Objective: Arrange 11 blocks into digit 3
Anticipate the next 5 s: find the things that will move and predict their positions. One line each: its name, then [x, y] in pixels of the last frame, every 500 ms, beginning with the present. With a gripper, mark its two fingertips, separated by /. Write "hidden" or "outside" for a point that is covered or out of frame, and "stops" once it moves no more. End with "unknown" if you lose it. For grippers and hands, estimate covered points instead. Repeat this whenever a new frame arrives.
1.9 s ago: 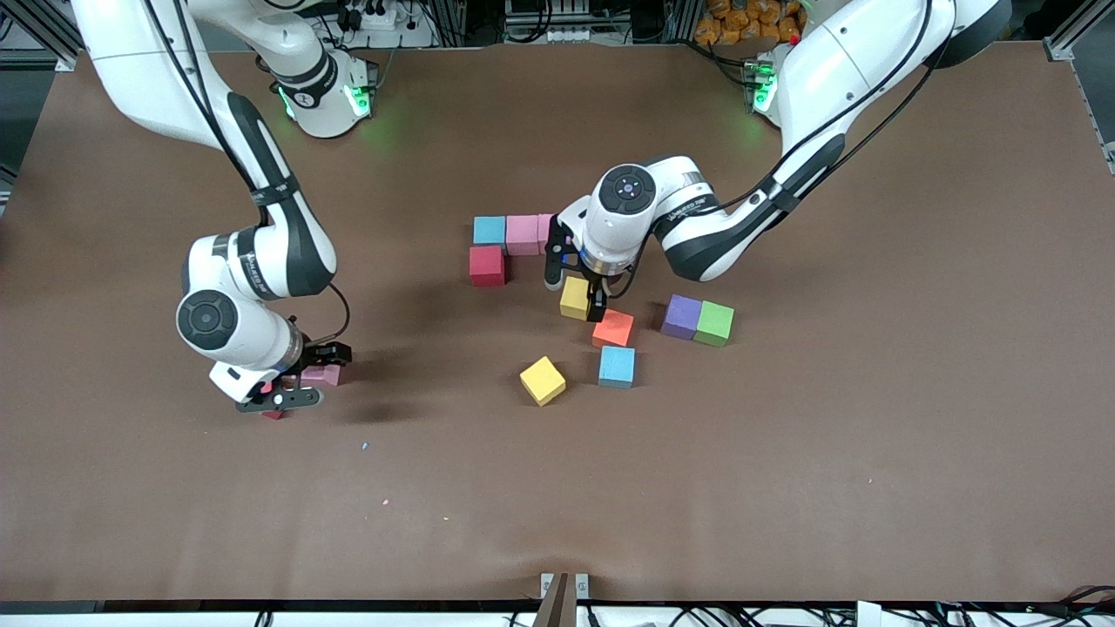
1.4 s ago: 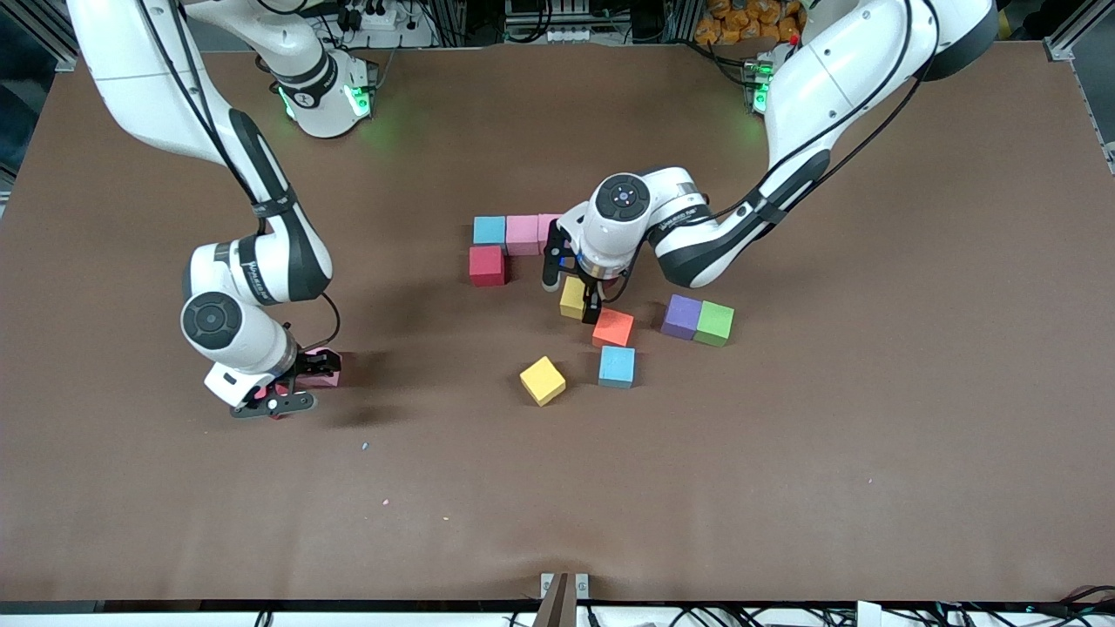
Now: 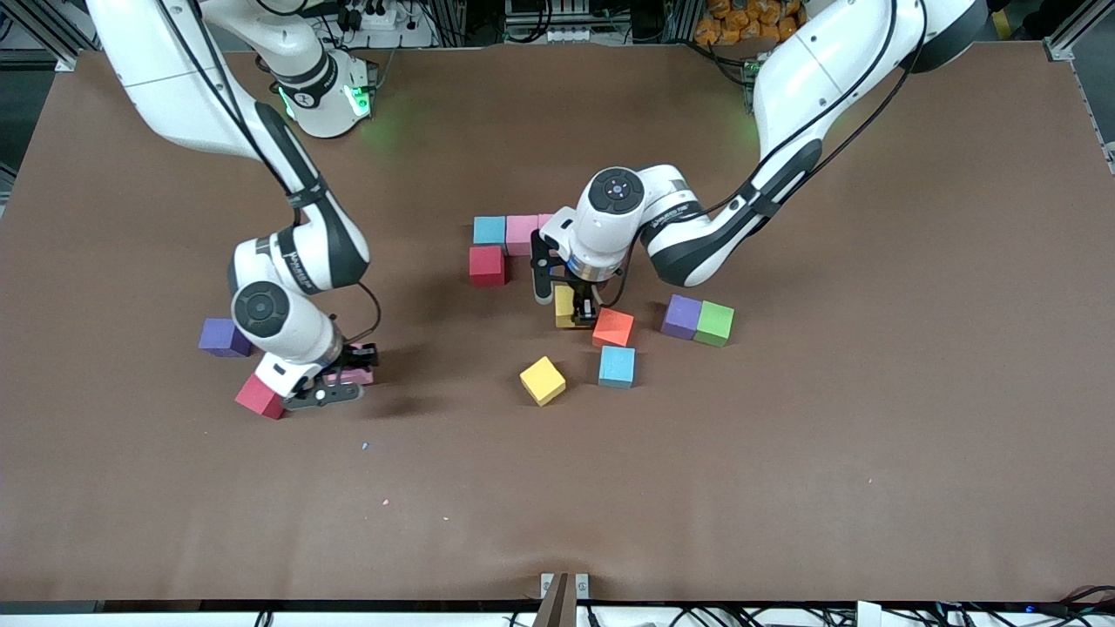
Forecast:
pink block: [352, 366] [426, 339] [478, 307] [490, 295] stops
yellow block: [573, 307] [597, 312] [638, 326] [653, 333] [654, 333] [656, 334] [657, 334] [652, 335] [634, 336] [577, 334] [541, 338]
robot's left gripper: [571, 293]/[575, 319] [589, 295]/[600, 321] [626, 325]/[642, 351] [633, 330]/[651, 355] [634, 330]/[652, 356] [636, 331]/[654, 357] [634, 329]/[652, 355] [634, 329]/[652, 355] [623, 324]/[642, 348] [569, 316]/[593, 335] [526, 327]/[556, 333]
robot's right gripper: [336, 372]/[365, 368] [408, 347]/[437, 344] [463, 312]/[490, 309] [474, 300]/[500, 297] [477, 302]/[504, 299] [477, 302]/[504, 299] [476, 300]/[502, 297] [470, 299]/[506, 295] [454, 303]/[500, 302] [352, 337]/[398, 350] [231, 364]/[267, 390]

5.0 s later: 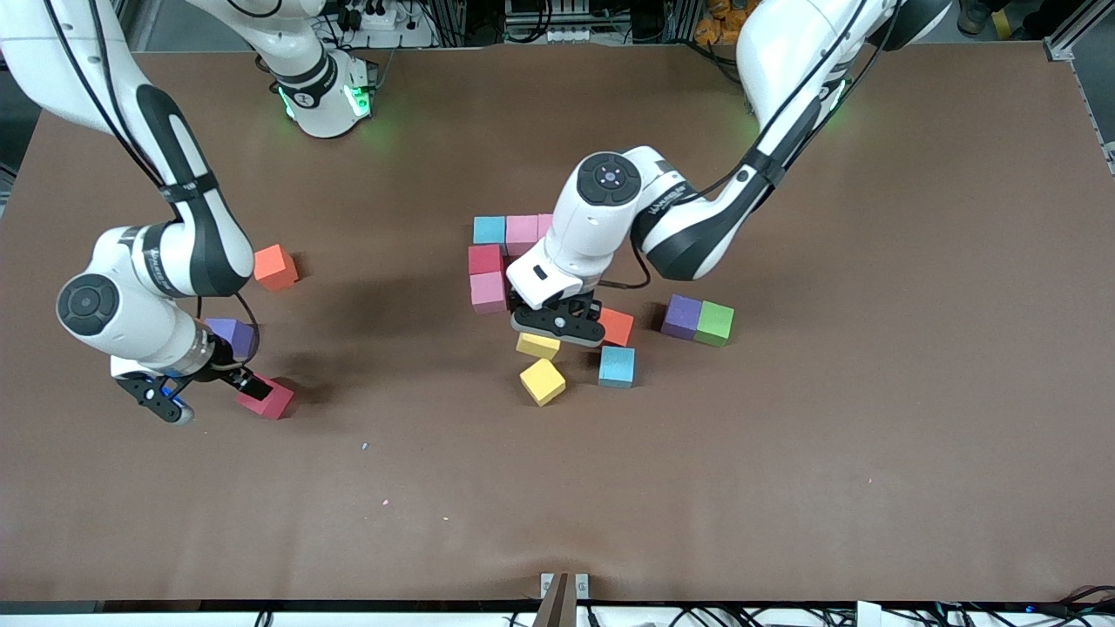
yellow block: [540, 338] [515, 332] [511, 322] [530, 325] [533, 308] [533, 307] [536, 304] [529, 290] [522, 292] stops
red block: [263, 395] [266, 397] [267, 397] [267, 397] [270, 404] [315, 407] [327, 403] stops
robot's left gripper: [524, 327]/[555, 333] [501, 334]/[529, 327] [487, 319]/[512, 310] [515, 323]/[543, 318] [520, 302]/[547, 303] [523, 292]/[543, 309] [540, 292]/[546, 317] [527, 271]/[530, 296] [523, 279]/[527, 303] [517, 278]/[521, 302] [515, 273]/[520, 314]
robot's right gripper: [231, 365]/[267, 391] [246, 374]/[282, 397] [244, 381]/[281, 402] [239, 387]/[275, 407] [250, 398]/[274, 410] [298, 412]/[326, 410] [312, 410]/[340, 402] stops

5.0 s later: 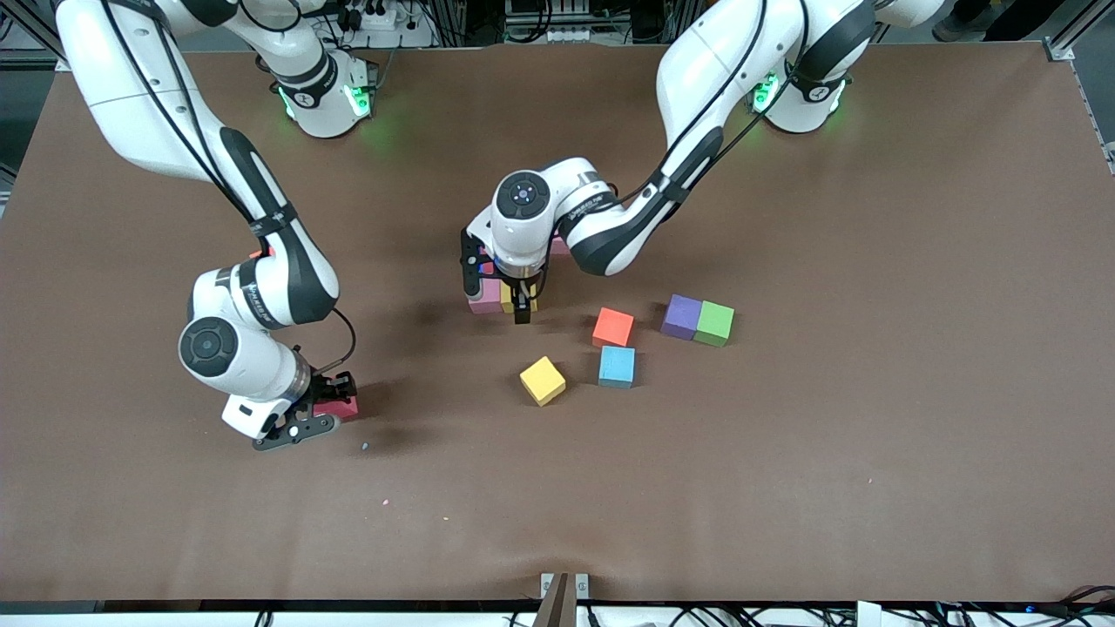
red block: [334, 401] [385, 388] [446, 362] [476, 343] [488, 332] [489, 328] stops
orange block: [611, 329] [611, 329] [611, 329] [611, 329] [611, 329] [611, 330] [611, 332] [611, 334] [603, 322] [594, 310] [583, 298]
robot's left gripper: [515, 272]/[520, 314] [552, 259]/[566, 306] [604, 293]/[628, 338] [605, 283]/[616, 329] [592, 288]/[592, 333] [609, 292]/[599, 334] [612, 300]/[602, 342] [613, 303]/[603, 344] [612, 307]/[602, 342] [604, 308]/[601, 334] [572, 281]/[574, 306]
robot's right gripper: [318, 407]/[346, 399] [359, 398]/[386, 391] [431, 369]/[459, 363] [461, 344]/[488, 339] [471, 338]/[497, 333] [474, 336]/[500, 331] [475, 330]/[501, 325] [474, 328]/[501, 324] [462, 329]/[508, 321] [372, 350]/[422, 353] [247, 359]/[293, 372]

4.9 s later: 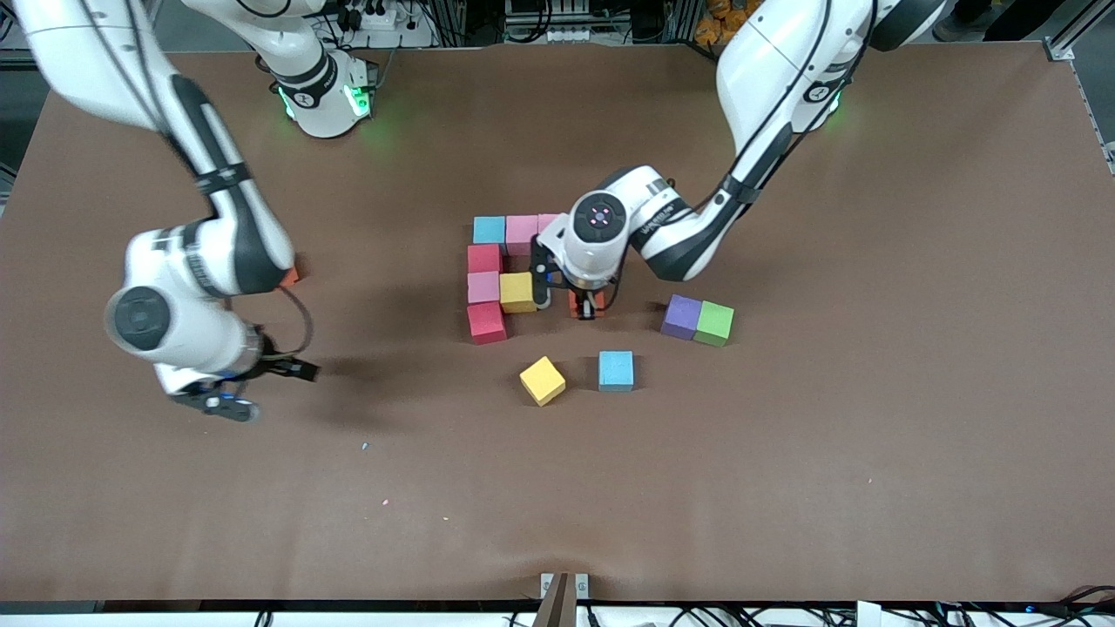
orange block: [587, 300] [564, 289] [555, 291] stops
purple block: hidden [225, 338] [225, 338] [222, 338] [225, 338] [226, 338] [225, 345] [223, 356] [268, 382] [337, 393] [397, 381]
robot's left gripper: [578, 284]/[580, 309] [556, 274]/[560, 298] [546, 276]/[551, 300] [545, 279]/[548, 303] [544, 280]/[547, 305] [542, 281]/[545, 306] [541, 277]/[546, 319] [542, 275]/[548, 318] [547, 267]/[553, 311] [575, 292]/[586, 337] [589, 300]/[603, 346]
robot's right gripper: [264, 360]/[311, 374] [189, 347]/[237, 350] [197, 338]/[243, 337] [190, 336]/[235, 332] [189, 336]/[234, 332] [192, 339]/[237, 334] [200, 340]/[239, 336] [203, 353]/[232, 349] [249, 383]/[278, 375] [319, 397]/[349, 389] [399, 383]/[429, 378]

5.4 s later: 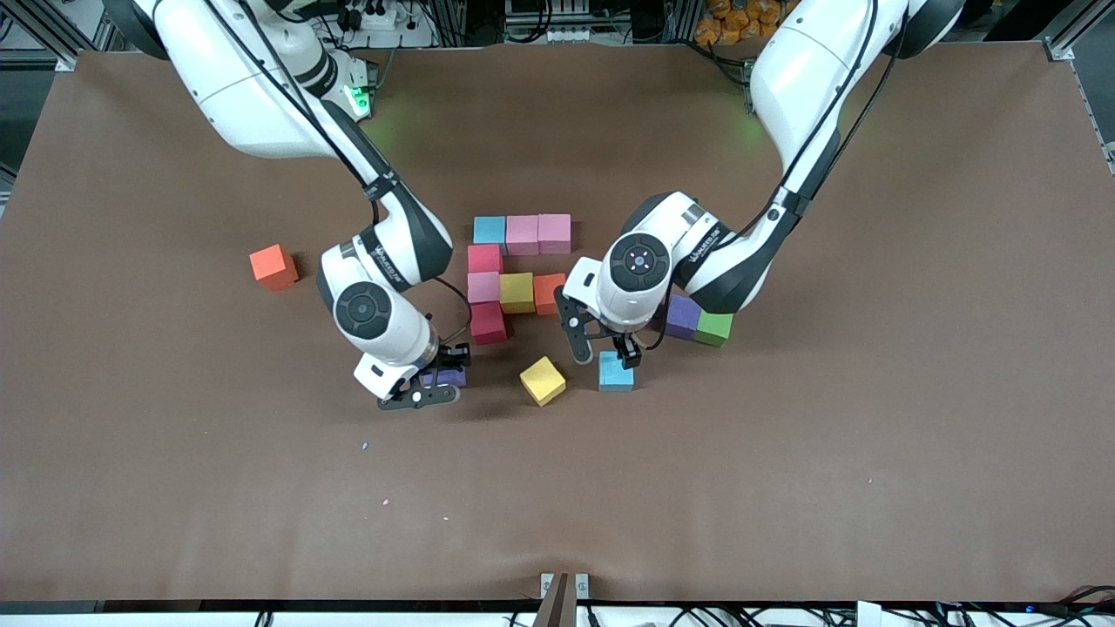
purple block: [444, 371] [464, 368] [480, 365] [486, 363] [489, 360] [490, 359] [490, 359] [490, 359] [490, 359] hidden hidden
robot's left gripper: [605, 310]/[621, 355] [632, 328]/[649, 373] [632, 327]/[647, 372] [632, 327]/[647, 373] [634, 328]/[649, 374] [633, 328]/[649, 374] [613, 329]/[632, 373] [570, 344]/[594, 386] [557, 353]/[587, 392] [597, 367]/[626, 407] [634, 353]/[650, 400]
robot's right gripper: [428, 371]/[457, 367] [456, 365]/[484, 362] [466, 364]/[494, 362] [469, 362]/[497, 360] [474, 359]/[502, 357] [467, 359]/[509, 357] [463, 368]/[510, 377] [469, 377]/[504, 409] [496, 376]/[520, 416] [509, 366]/[533, 404] [526, 362]/[551, 397]

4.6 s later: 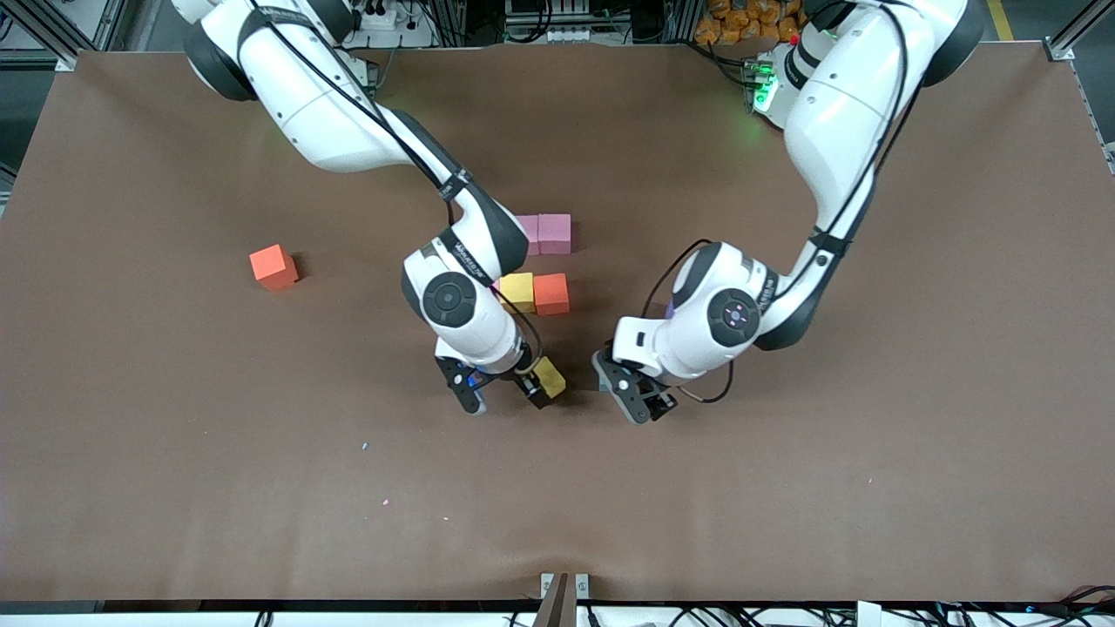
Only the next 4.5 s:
yellow block: [542, 380] [542, 380] [542, 379] [539, 376] [537, 374] [538, 373] [541, 368] [540, 365] [537, 359] [532, 355]
robot's left gripper: [612, 364]/[639, 406] [636, 351]/[648, 399] [644, 351]/[645, 400] [638, 345]/[636, 392] [633, 343]/[631, 390] [619, 341]/[617, 388] [615, 353]/[614, 383] stops
robot's right gripper: [517, 361]/[542, 398] [526, 363]/[551, 398] [533, 359]/[559, 394] [530, 348]/[557, 383] [530, 357]/[551, 383] [538, 360]/[552, 384] [549, 352]/[557, 378] [547, 346]/[553, 373] [545, 342]/[550, 366] [544, 338]/[548, 362]

